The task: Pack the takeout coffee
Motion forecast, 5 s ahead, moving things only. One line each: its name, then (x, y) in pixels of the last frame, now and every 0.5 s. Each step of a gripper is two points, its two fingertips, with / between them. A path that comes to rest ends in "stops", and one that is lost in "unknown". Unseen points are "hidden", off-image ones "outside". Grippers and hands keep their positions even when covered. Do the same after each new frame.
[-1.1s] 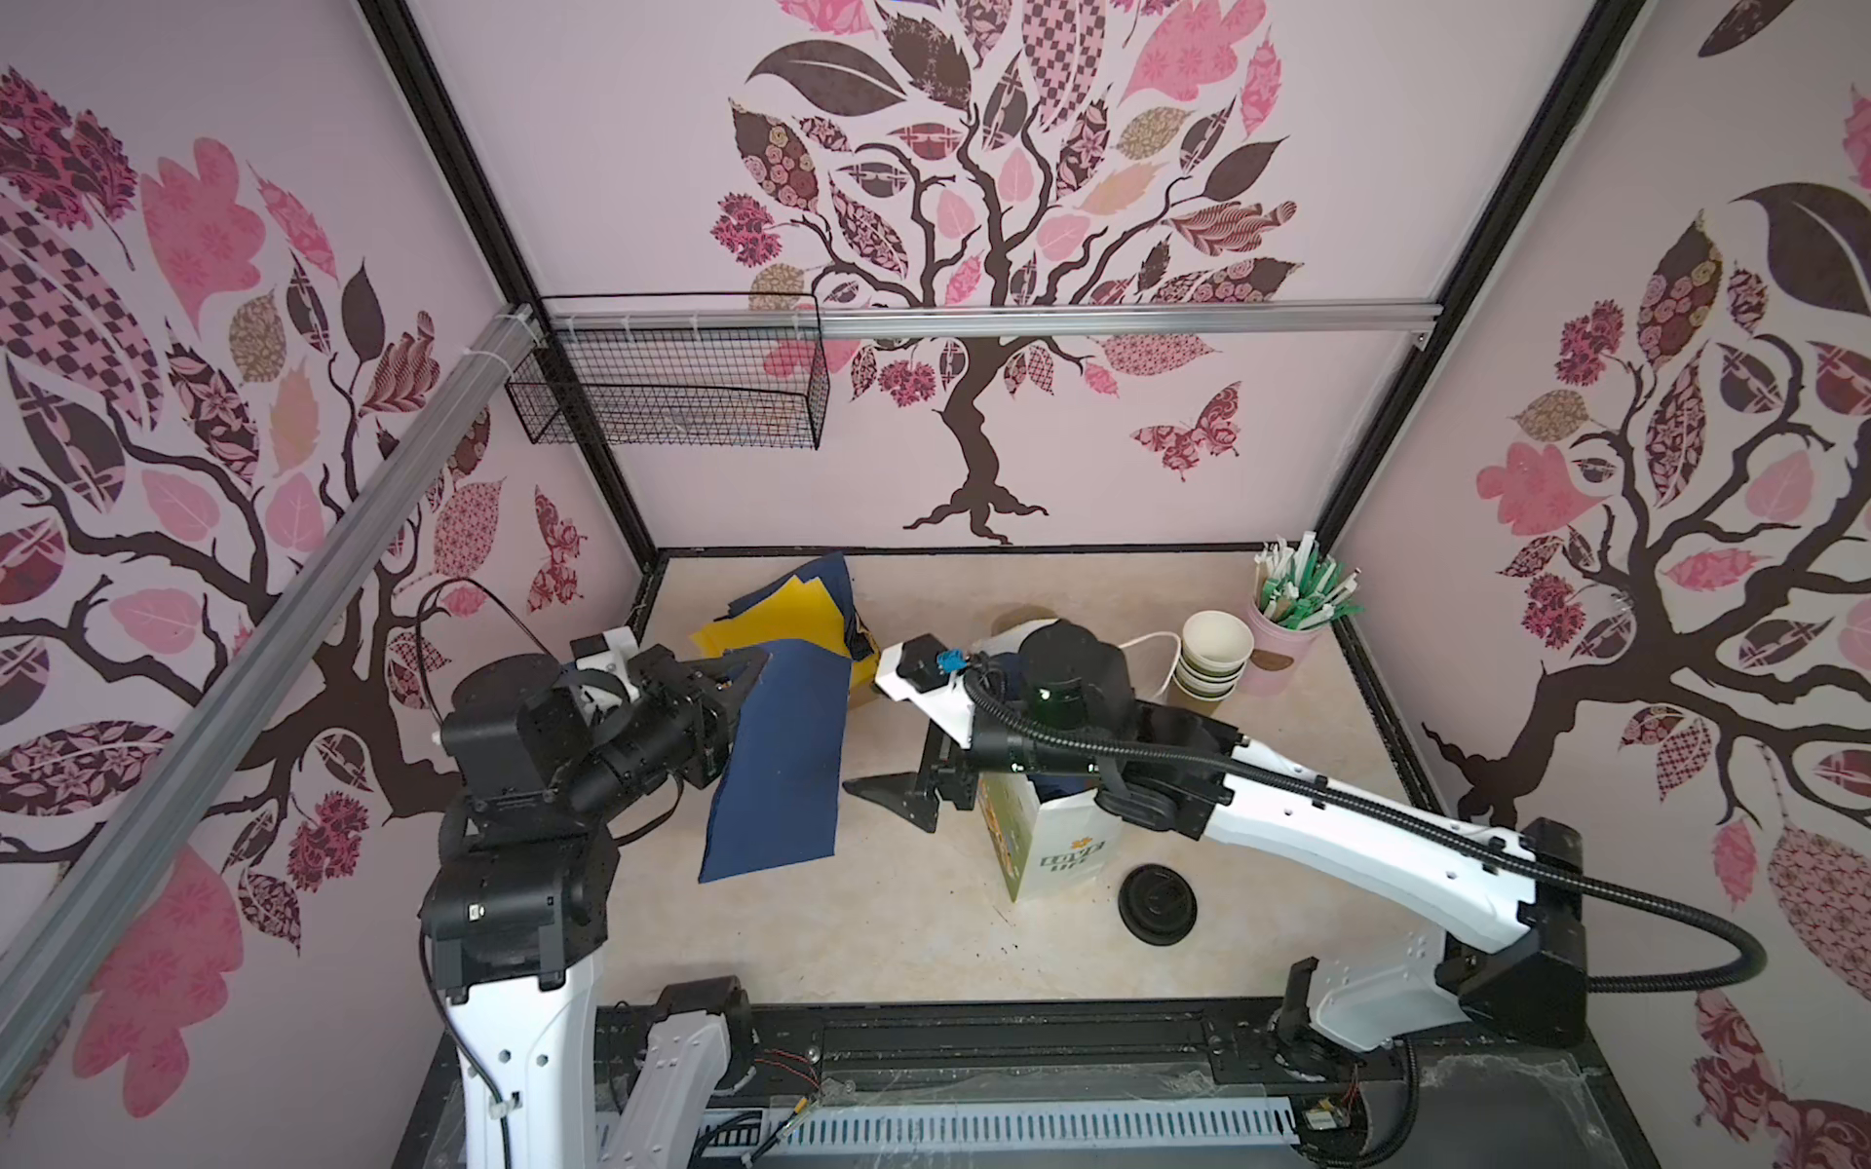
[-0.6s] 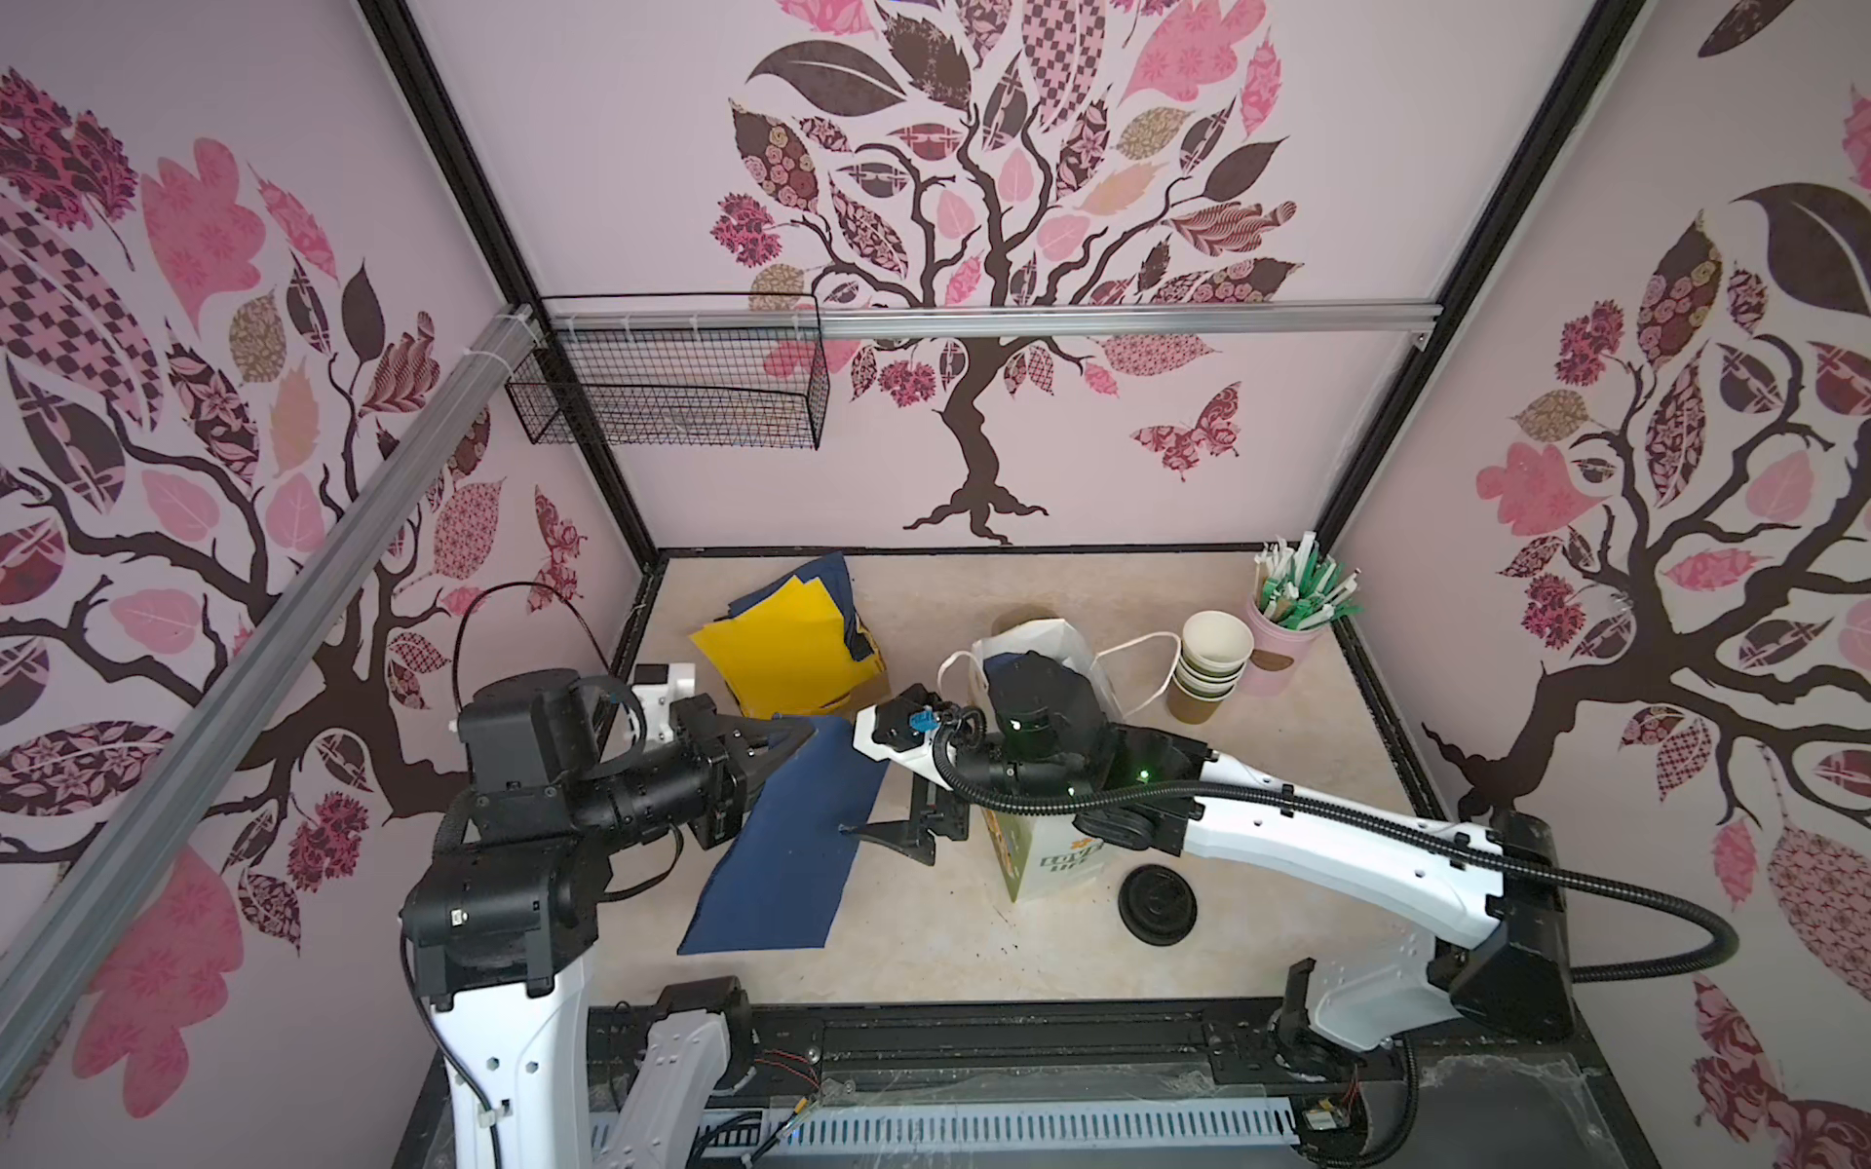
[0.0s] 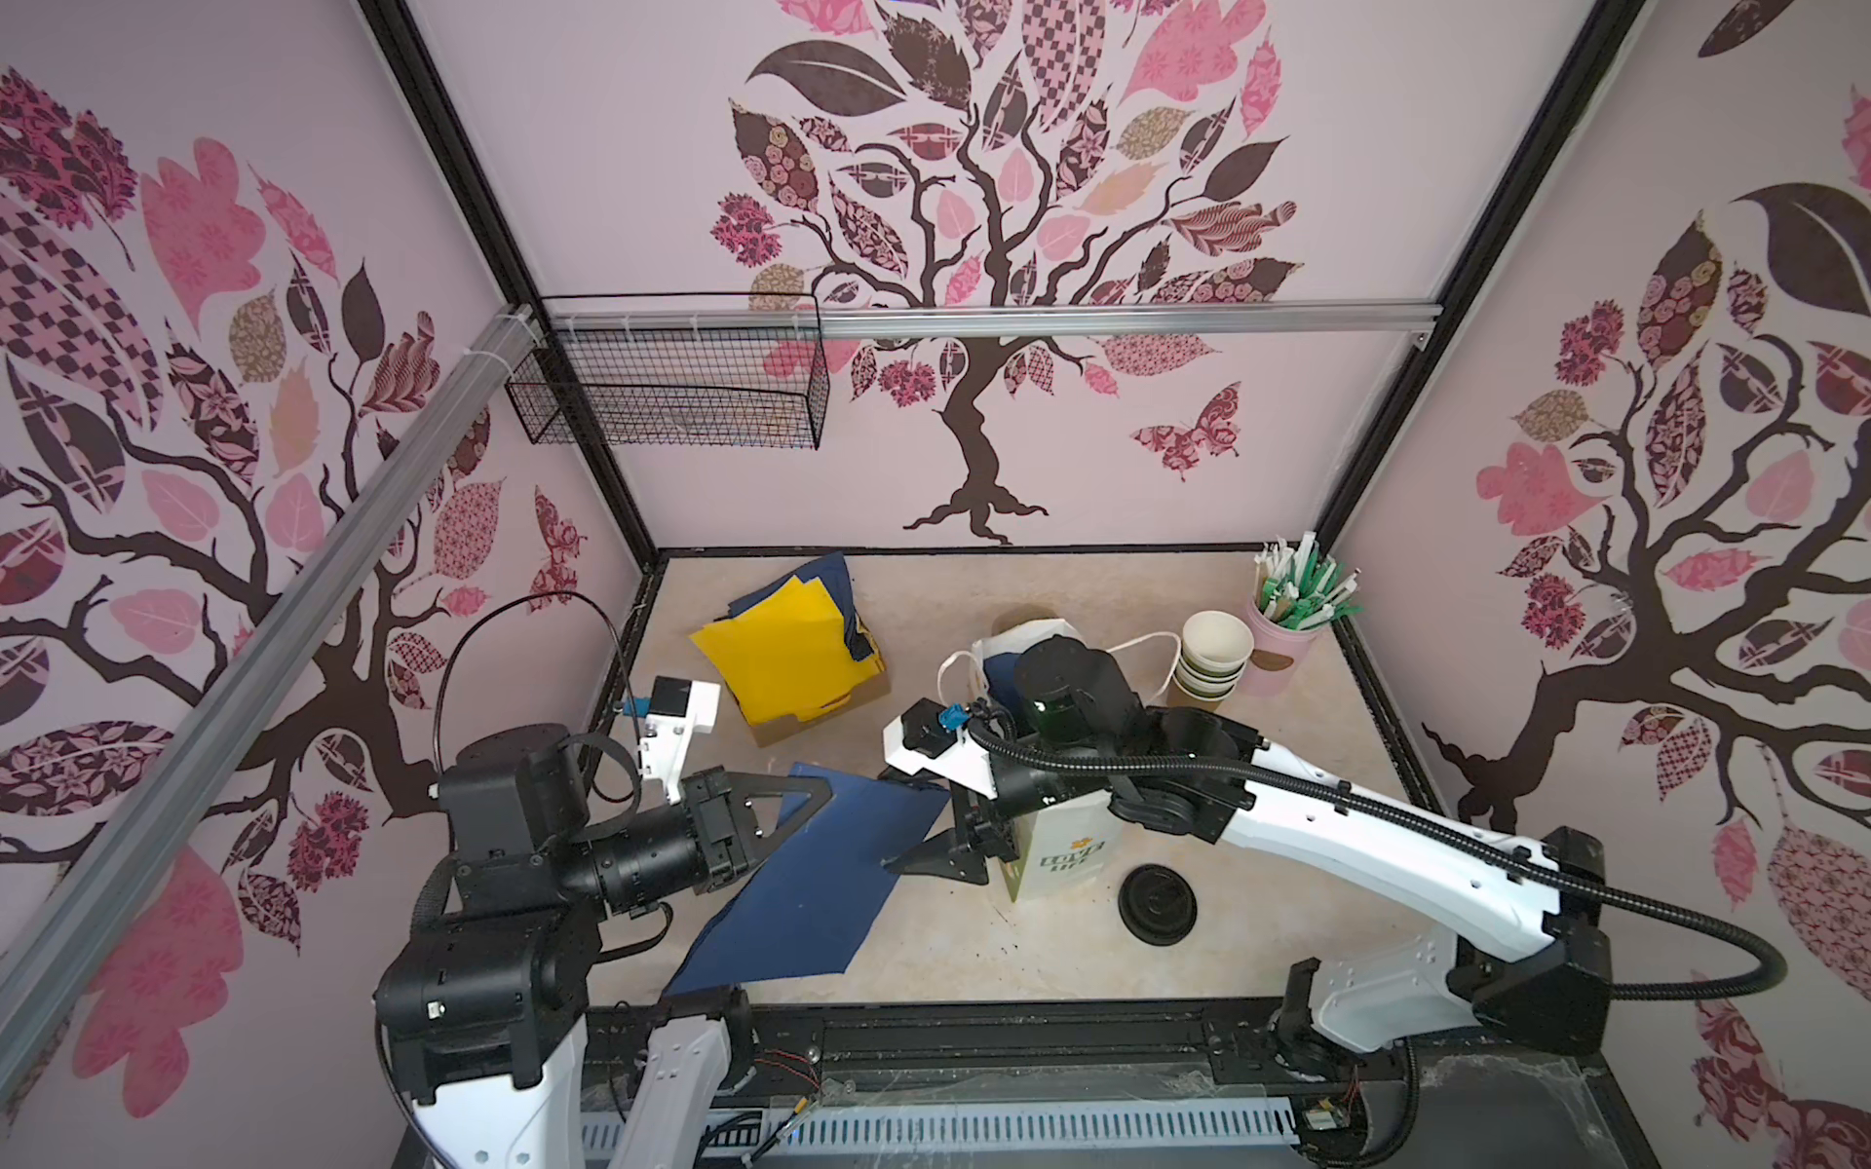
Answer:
dark blue napkin: (810, 880) (803, 845) (871, 711) (901, 686) (921, 678) (923, 694) (927, 700) (965, 713) (975, 742) (1029, 710) (1109, 653)
robot's left gripper: (826, 789)/(827, 789) (811, 746)/(826, 732) (645, 639)/(702, 603) (782, 652)/(801, 628) (752, 538)/(799, 548) (891, 655)/(900, 686) (897, 682)/(897, 686) (926, 689)/(927, 690) (952, 732)/(952, 733) (930, 685)/(944, 723) (864, 692)/(898, 693)
robot's right gripper: (888, 867)/(882, 783) (873, 842)/(873, 839) (947, 687)/(948, 686) (980, 634)/(982, 633) (965, 624)/(966, 622) (961, 608)/(962, 605) (924, 616)/(929, 602) (1088, 681)/(1141, 611) (997, 731)/(1020, 670) (1026, 666)/(1027, 664) (1123, 613)/(1126, 612)

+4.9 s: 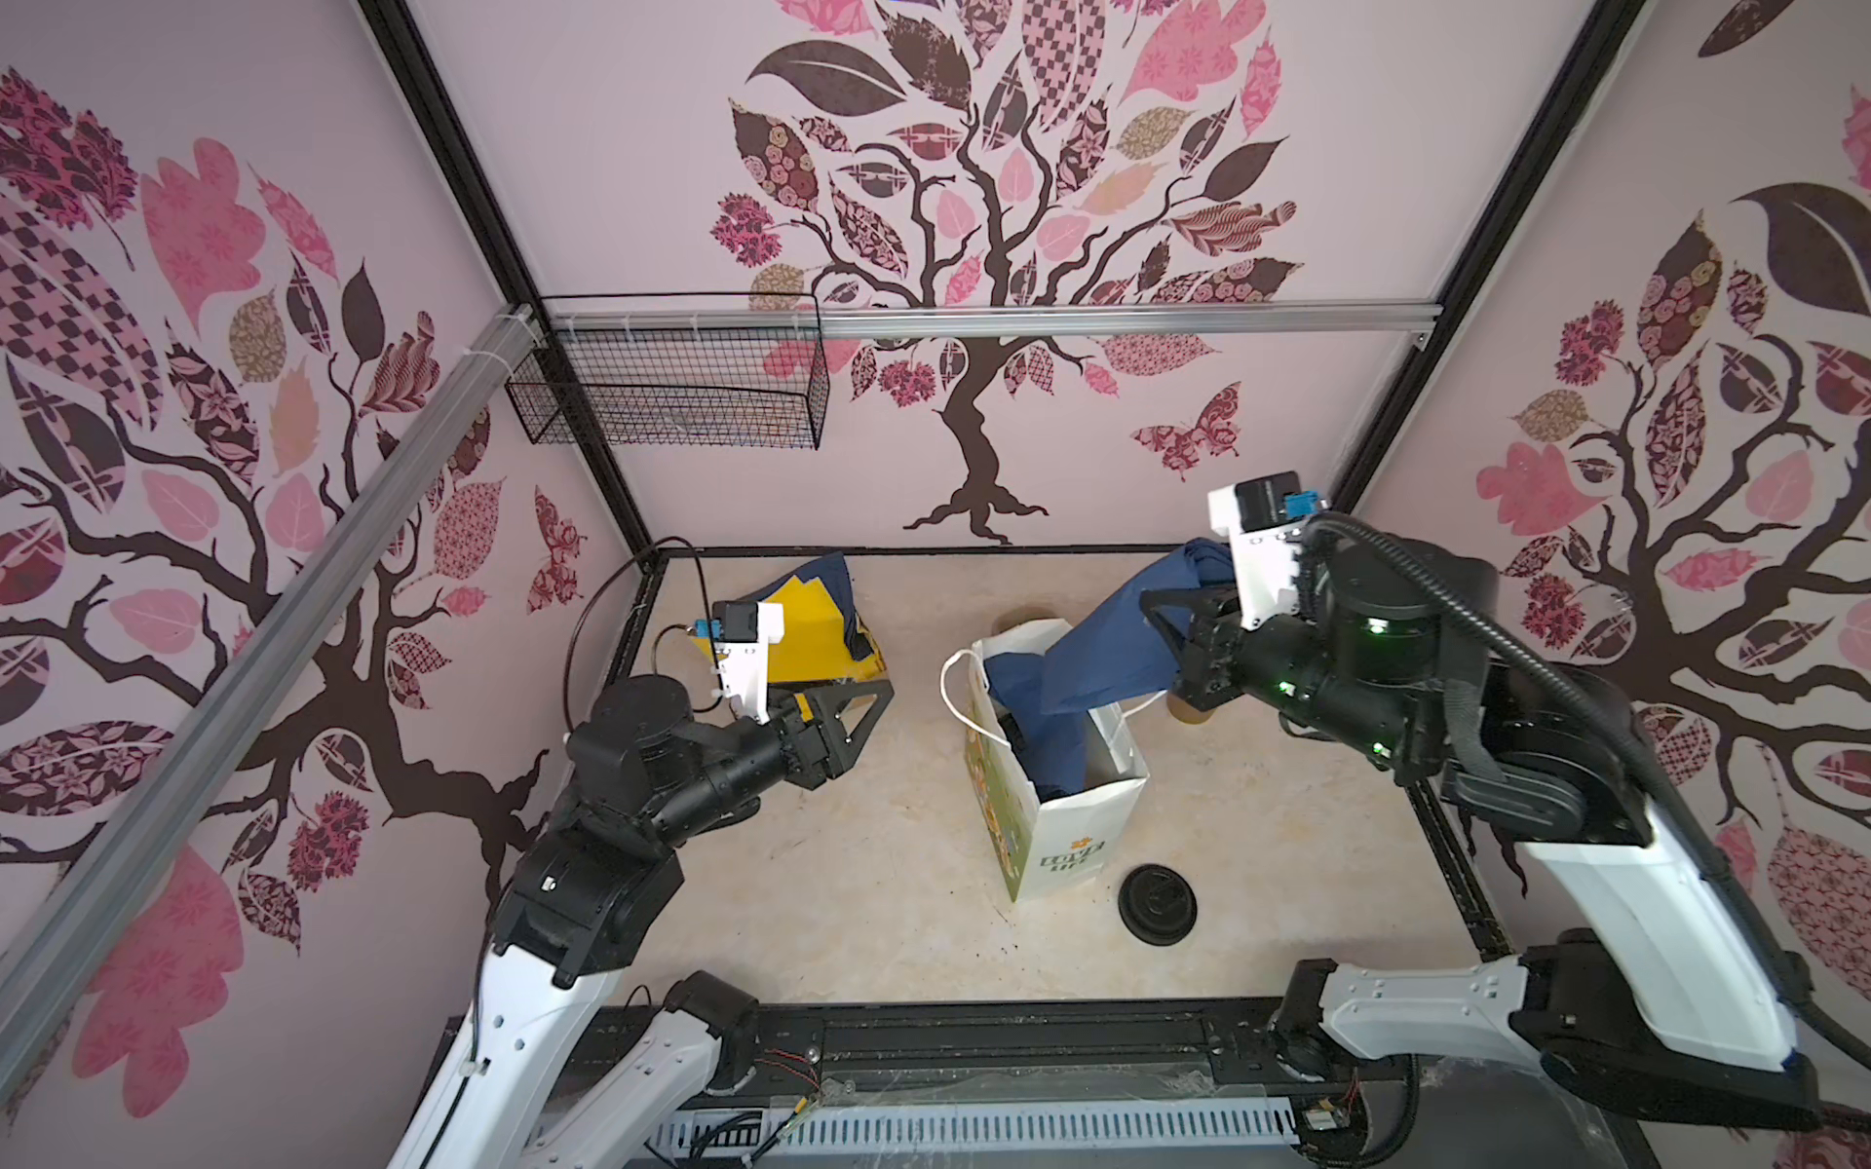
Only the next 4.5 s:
dark blue napkin: (1114, 646) (1075, 700) (1055, 728) (1049, 734) (1045, 723) stops
robot's left gripper: (859, 684)/(893, 689) (899, 697)/(929, 691) (920, 690)/(942, 681) (919, 689)/(937, 682) (915, 685)/(927, 680) (918, 685)/(928, 681) (761, 678)/(803, 661) (629, 775)/(697, 740) (622, 771)/(693, 732) (667, 728)/(737, 707)
robot's right gripper: (1137, 600)/(1139, 599) (1079, 660)/(1082, 658) (1034, 725)/(1036, 724) (1015, 755)/(1017, 754) (996, 743)/(1032, 725) (1034, 691)/(1064, 680) (1218, 653)/(1291, 649) (1276, 757)/(1353, 789) (1214, 716)/(1283, 732) (1205, 692)/(1276, 704)

